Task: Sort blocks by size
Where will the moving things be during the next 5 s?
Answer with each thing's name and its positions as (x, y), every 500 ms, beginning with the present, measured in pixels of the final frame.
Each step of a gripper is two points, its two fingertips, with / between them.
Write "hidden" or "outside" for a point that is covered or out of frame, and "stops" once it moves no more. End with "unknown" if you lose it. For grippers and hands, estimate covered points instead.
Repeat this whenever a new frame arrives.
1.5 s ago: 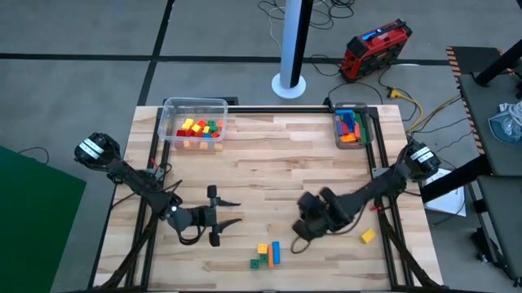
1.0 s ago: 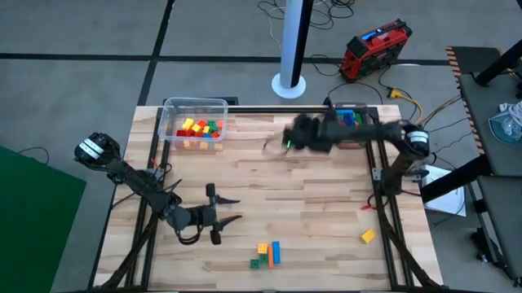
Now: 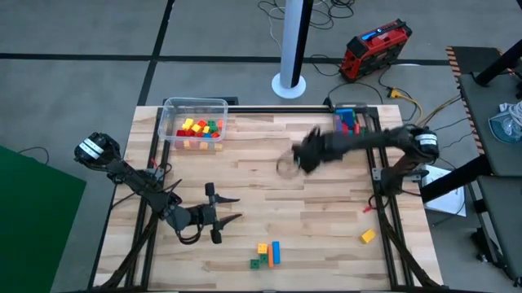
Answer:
right gripper: (318, 152)/(312, 166) (339, 187)/(333, 202) (360, 222)/(355, 238) (360, 229)/(355, 243) (355, 228)/(351, 239) (345, 225)/(342, 234) (335, 220)/(332, 230) (322, 202)/(318, 211) (294, 153)/(290, 162) (335, 103)/(327, 109) (350, 116)/(340, 121)

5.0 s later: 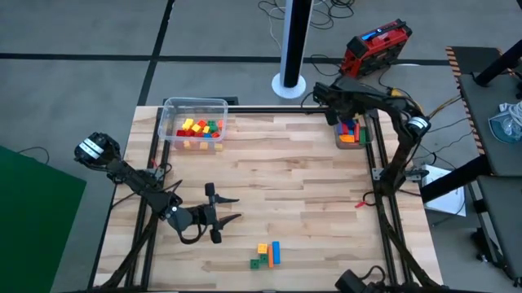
long orange block: (270, 256) (270, 256) (270, 256) (270, 256) (270, 256) (269, 252) (266, 244) (265, 239) stops
left gripper: (240, 199)/(241, 215) (242, 212)/(242, 228) (243, 226)/(242, 241) (246, 238)/(244, 252) (252, 249)/(251, 254) (254, 253)/(254, 255) (255, 252)/(255, 254) (257, 246)/(257, 248) (258, 237)/(258, 240) (254, 238)/(254, 242) (256, 234)/(255, 247)
right gripper: (350, 116)/(340, 121) (329, 153)/(322, 161) (308, 191)/(304, 200) (289, 226)/(287, 236) (276, 252)/(276, 256) (268, 249)/(268, 251) (263, 240)/(263, 242) (263, 242)/(263, 244) stops

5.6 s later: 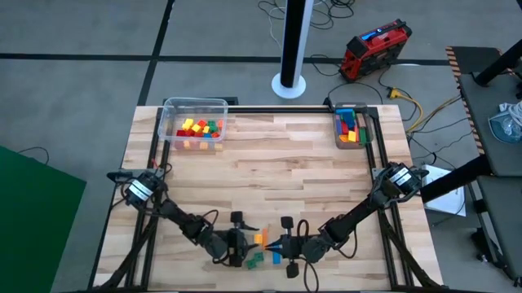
yellow cube: (258, 239) (257, 237) (248, 222) (204, 154) hidden hidden hidden (211, 145) stops
left gripper: (259, 230)/(259, 244) (259, 230)/(259, 242) (250, 217)/(250, 226) (201, 153)/(208, 158) (183, 128)/(194, 133) (186, 129)/(199, 137) (199, 149)/(209, 159) (212, 173)/(217, 184) (213, 179)/(219, 191) stops
right gripper: (264, 246)/(264, 248) (264, 246)/(264, 248) (264, 246)/(264, 248) (265, 246)/(265, 248) (265, 245)/(265, 248) (265, 244)/(265, 248) (265, 242)/(265, 246) (265, 235)/(266, 246) (266, 228)/(267, 250) (266, 224)/(265, 250) (263, 224)/(263, 248)

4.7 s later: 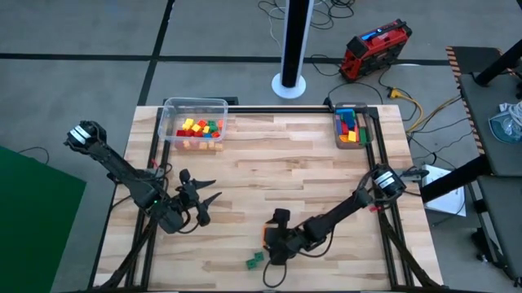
long orange block: (265, 237) (265, 236) (265, 234) (271, 214) (293, 162) hidden hidden hidden hidden hidden hidden
right gripper: (265, 223)/(264, 248) (262, 225)/(263, 248) (262, 223)/(262, 245) (269, 203)/(267, 224) (306, 147)/(297, 163) (345, 115)/(332, 127) (347, 115)/(333, 125) stops

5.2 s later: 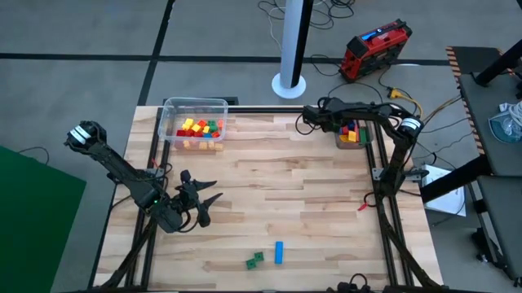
right gripper: (349, 117)/(334, 127) (350, 117)/(335, 127) (351, 117)/(335, 126) (350, 114)/(334, 123) (349, 112)/(334, 121) (349, 112)/(334, 121) (349, 111)/(334, 121) (350, 110)/(333, 121) (351, 109)/(332, 121) (352, 108)/(334, 120) (333, 136)/(323, 153)

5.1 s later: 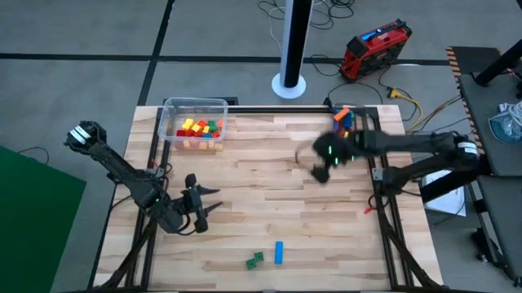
green cube: (251, 264) (251, 264) (251, 264) (251, 264) (251, 264) (251, 264) (251, 264) (251, 264) (251, 264) (251, 264) (237, 226)
left gripper: (220, 190)/(223, 202) (227, 210)/(228, 223) (233, 230)/(232, 244) (240, 244)/(240, 261) (247, 256)/(248, 278) (247, 251)/(250, 273) (250, 252)/(253, 273) (253, 252)/(255, 270) (254, 256)/(256, 272) (254, 257)/(256, 269) (236, 220)/(242, 232)
right gripper: (328, 143)/(320, 161) (313, 179)/(310, 199) (298, 215)/(300, 236) (292, 225)/(292, 247) (289, 227)/(286, 248) (290, 231)/(287, 252) (290, 230)/(286, 251) (290, 229)/(285, 250) (290, 228)/(285, 249) (290, 227)/(285, 248) (287, 212)/(281, 233)

